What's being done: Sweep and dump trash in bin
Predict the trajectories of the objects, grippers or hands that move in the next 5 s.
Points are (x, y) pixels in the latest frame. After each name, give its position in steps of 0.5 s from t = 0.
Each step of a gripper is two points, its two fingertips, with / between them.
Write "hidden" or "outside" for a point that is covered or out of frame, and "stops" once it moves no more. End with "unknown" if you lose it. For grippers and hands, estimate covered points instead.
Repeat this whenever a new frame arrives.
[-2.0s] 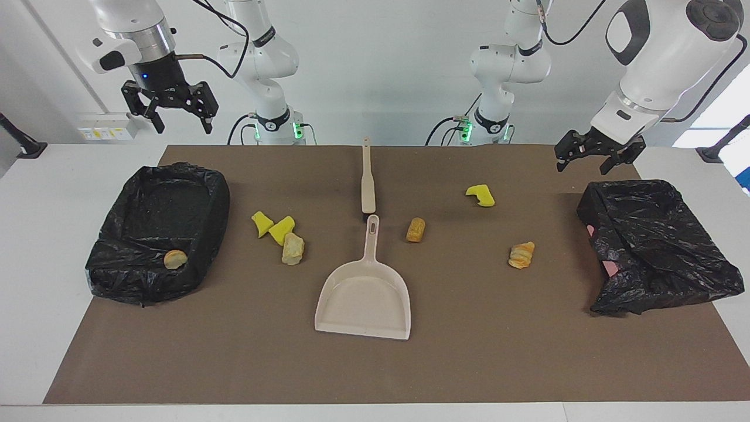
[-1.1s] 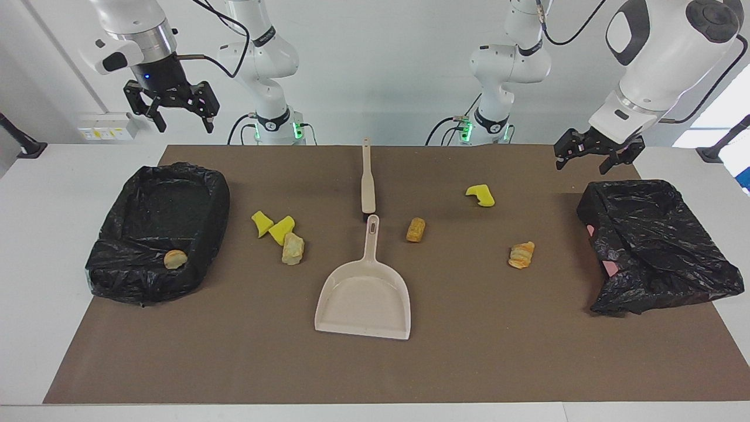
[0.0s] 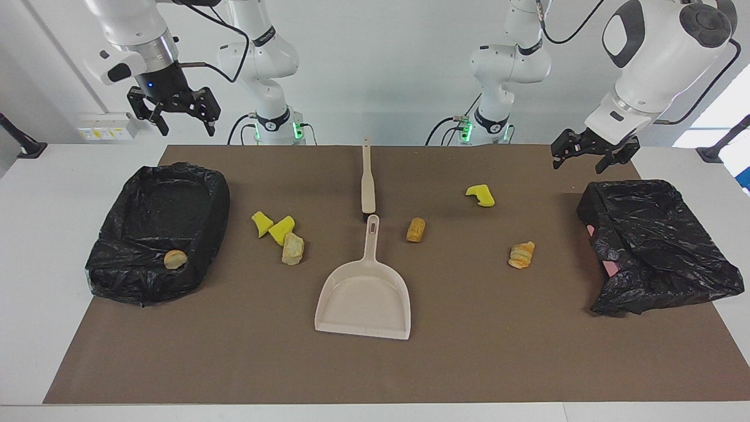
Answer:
beige dustpan: (364, 293) (364, 293) (364, 293) (364, 293) (364, 293) (364, 293) (374, 293) (369, 279) (331, 250) (306, 226) (308, 218)
robot's left gripper: (557, 166)/(597, 170) (542, 170)/(581, 175) (508, 183)/(544, 191) (469, 191)/(499, 200) (426, 183)/(454, 190) (393, 167)/(420, 173) (370, 153)/(398, 160) (351, 154)/(379, 159) (351, 161)/(371, 164) (360, 164)/(368, 164) (374, 161)/(382, 161)
robot's right gripper: (168, 134)/(211, 134) (206, 172)/(247, 169) (290, 211)/(327, 209) (335, 235)/(370, 236) (352, 241)/(385, 240) (357, 245)/(386, 244) (365, 246)/(376, 245) (343, 242)/(354, 236) (288, 213)/(298, 205) (251, 210)/(256, 200) (254, 207)/(258, 197)

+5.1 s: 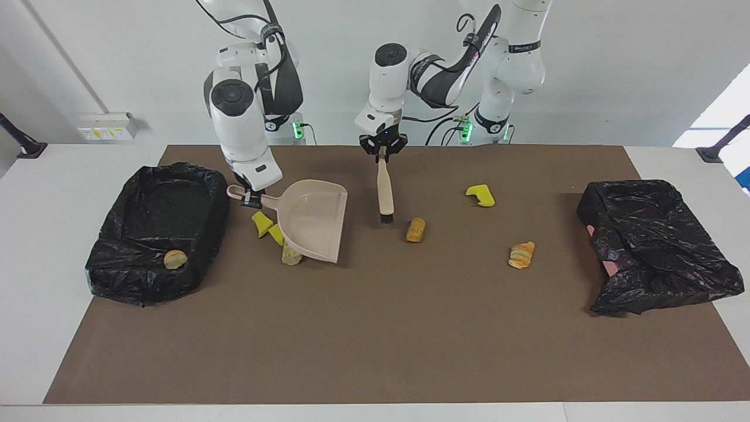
beige dustpan: (308, 217) (331, 215) (352, 219) (371, 221) (373, 222) (376, 223) (387, 224) (394, 225) stops
beige hand brush: (384, 185) (421, 206) (437, 221) (420, 220) (403, 210) (443, 214) (513, 229) (547, 240) (532, 243) (485, 236) (431, 217)
brown bread roll: (415, 230) (415, 230) (415, 230) (406, 228) (366, 225) (369, 229) (379, 230) stops
striped croissant piece: (521, 254) (521, 254) (521, 254) (521, 254) (521, 254) (521, 254) (521, 254) (521, 254) (511, 255) (468, 249) (414, 231)
robot's left gripper: (377, 161)/(385, 161) (407, 181)/(416, 179) (430, 196)/(438, 195) (417, 194)/(425, 195) (388, 178)/(396, 179) (428, 186)/(436, 184) (496, 202)/(504, 199) (543, 213)/(552, 211) (525, 215)/(534, 215) (480, 208)/(489, 209) (430, 189)/(438, 192)
robot's right gripper: (260, 207)/(263, 197) (282, 204)/(284, 194) (310, 206)/(312, 197) (329, 211)/(331, 202) (329, 211)/(331, 202) (332, 212)/(335, 202) (347, 216)/(350, 207) stops

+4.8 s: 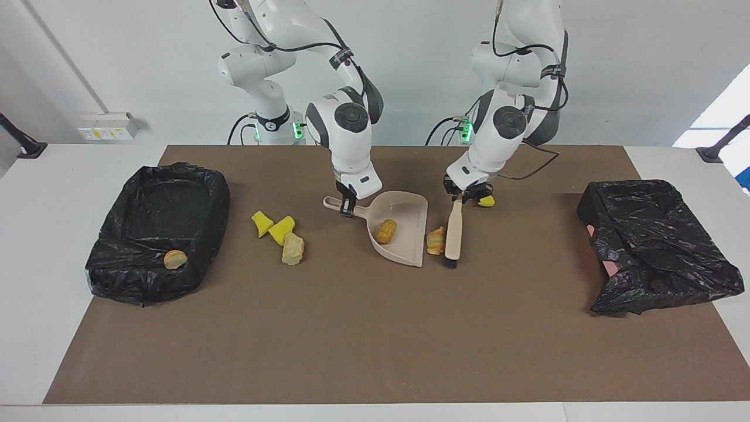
beige dustpan: (394, 225) (394, 225) (393, 224) (393, 223) (393, 223) (393, 223) (393, 223) (393, 223) (387, 224) (364, 223) (298, 217)
beige hand brush: (455, 229) (411, 205) (440, 193) (475, 171) (480, 174) (464, 192) (430, 191) (421, 190) (431, 184) (434, 181) (416, 183)
brown bread roll: (386, 231) (380, 230) (380, 229) (380, 229) (380, 229) (380, 229) (380, 229) (380, 229) (374, 230) (349, 228) (278, 221)
striped croissant piece: (437, 240) (393, 223) (394, 220) (394, 219) (394, 219) (394, 219) (393, 219) (393, 219) (387, 221) (365, 220) (301, 213)
L-shaped yellow sponge piece: (480, 195) (480, 195) (480, 195) (480, 195) (479, 197) (461, 218) (425, 225) (411, 227) (408, 229) (386, 229) (320, 225)
robot's left gripper: (454, 200)/(462, 202) (410, 178)/(418, 180) (427, 166)/(435, 165) (451, 148)/(458, 143) (458, 151)/(465, 146) (446, 170)/(454, 167) (420, 168)/(428, 169) (415, 165)/(423, 166) (430, 156)/(438, 158) (436, 151)/(445, 153) (406, 157)/(414, 157)
robot's right gripper: (349, 216)/(352, 208) (349, 216)/(352, 208) (349, 217)/(351, 208) (348, 220)/(349, 211) (348, 220)/(349, 211) (348, 220)/(349, 211) (348, 220)/(349, 211) (348, 220)/(349, 211) (348, 220)/(349, 211) (323, 216)/(326, 206) (248, 199)/(254, 189)

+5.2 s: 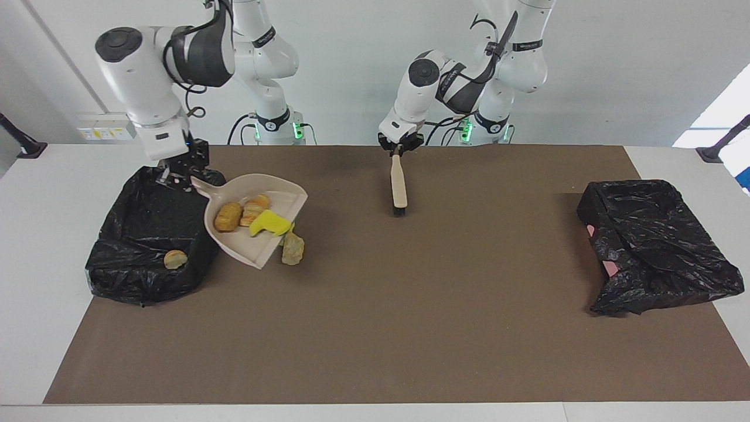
beige dustpan: (250, 215) (154, 199) (116, 184) (114, 185) (96, 160) (165, 173) (259, 212) (329, 257) (375, 272) (396, 282) (397, 282)
brown bread roll: (227, 217) (131, 199) (118, 191) (168, 217) (173, 220) stops
striped croissant piece: (254, 210) (161, 194) (143, 187) (176, 196) stops
L-shaped yellow sponge piece: (271, 223) (174, 209) (167, 204) (194, 204) stops
robot's left gripper: (391, 155)/(398, 155) (382, 154)/(399, 154) (408, 180)/(436, 180) (461, 207)/(492, 209) (522, 200)/(556, 204) (546, 169)/(584, 174) (558, 161)/(597, 166) (558, 161)/(597, 166) (560, 164)/(599, 168) (560, 164)/(600, 168) (550, 167)/(590, 172)
robot's right gripper: (196, 194)/(204, 184) (93, 171)/(103, 163) (50, 166)/(55, 156) (53, 174)/(52, 162) (31, 142)/(33, 130) (106, 135)/(116, 128) (228, 161)/(242, 158) (323, 209)/(335, 208) (386, 227)/(397, 226) (385, 235)/(400, 234) (351, 204)/(386, 203)

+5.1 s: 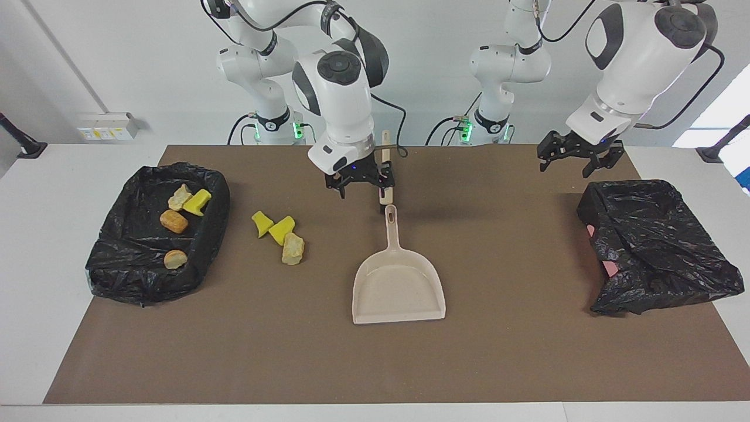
beige dustpan: (397, 282) (397, 282) (397, 282) (397, 282) (397, 282) (397, 283) (411, 285) (430, 282) (443, 275) (440, 264) (412, 248)
beige hand brush: (386, 178) (386, 178) (386, 178) hidden hidden (380, 175) (355, 173) (308, 183) (259, 200) (261, 213) (310, 210)
small yellow sponge piece: (261, 223) (261, 223) (261, 223) (261, 223) (261, 223) (261, 223) (261, 223) (261, 223) (261, 223) (270, 224) (321, 222)
wedge-shaped yellow sponge piece: (281, 230) (281, 230) (281, 230) (281, 230) (281, 230) (281, 230) (281, 230) (281, 230) (281, 230) (283, 230) (334, 239)
robot's left gripper: (543, 169)/(583, 175) (480, 198)/(518, 203) (425, 221)/(460, 224) (391, 225)/(425, 227) (373, 232)/(403, 233) (384, 236)/(395, 236) (396, 239)/(407, 239) (435, 224)/(447, 227) (465, 223)/(476, 228) (478, 226)/(486, 235) (458, 225)/(462, 235)
robot's right gripper: (345, 196)/(381, 195) (363, 148)/(396, 146) (369, 144)/(398, 143) (374, 153)/(401, 152) (381, 155)/(394, 155) (384, 152)/(391, 152) (357, 144)/(365, 145) (301, 157)/(309, 159) (249, 170)/(258, 171) (261, 182)/(270, 182) (308, 181)/(316, 181)

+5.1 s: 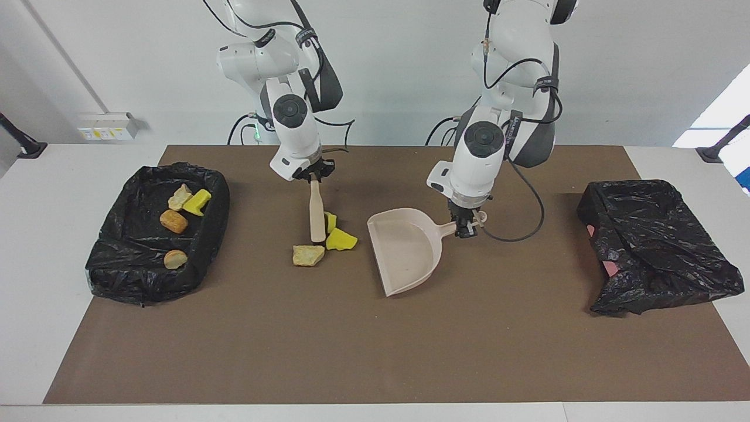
beige dustpan: (408, 246) (397, 230) (390, 224) (390, 224) (390, 226) (390, 228) (395, 230) (410, 234) (446, 236) (514, 227) (554, 220)
beige hand brush: (316, 210) (311, 210) (325, 213) (346, 213) (310, 218) (329, 225) (346, 212) (345, 188) (347, 170) (366, 172) (369, 175)
small yellow sponge piece: (328, 222) (333, 222) (339, 223) (367, 223) (369, 225) (371, 227) (385, 220) (408, 217) (444, 218) (508, 209) (548, 203)
wedge-shaped yellow sponge piece: (341, 240) (345, 240) (351, 240) (379, 240) (380, 241) (386, 244) (398, 241) (420, 241) (460, 245) (529, 238) (570, 232)
pale bread chunk: (308, 254) (310, 254) (323, 253) (349, 253) (347, 254) (360, 249) (376, 241) (397, 239) (434, 242) (500, 233) (540, 226)
robot's left gripper: (453, 225)/(457, 235) (441, 213)/(443, 222) (432, 205)/(434, 214) (431, 205)/(433, 213) (431, 206)/(434, 214) (430, 205)/(435, 213) (432, 205)/(436, 213) (448, 213)/(452, 221) (490, 214)/(495, 223) (563, 206)/(570, 216) (634, 196)/(641, 206)
robot's right gripper: (311, 181)/(319, 180) (295, 178)/(303, 177) (317, 184)/(325, 183) (343, 178)/(351, 177) (295, 186)/(304, 185) (307, 205)/(315, 203) (341, 178)/(348, 175) (325, 157)/(334, 155) (348, 134)/(356, 134) (363, 146)/(371, 146) (369, 151)/(376, 151)

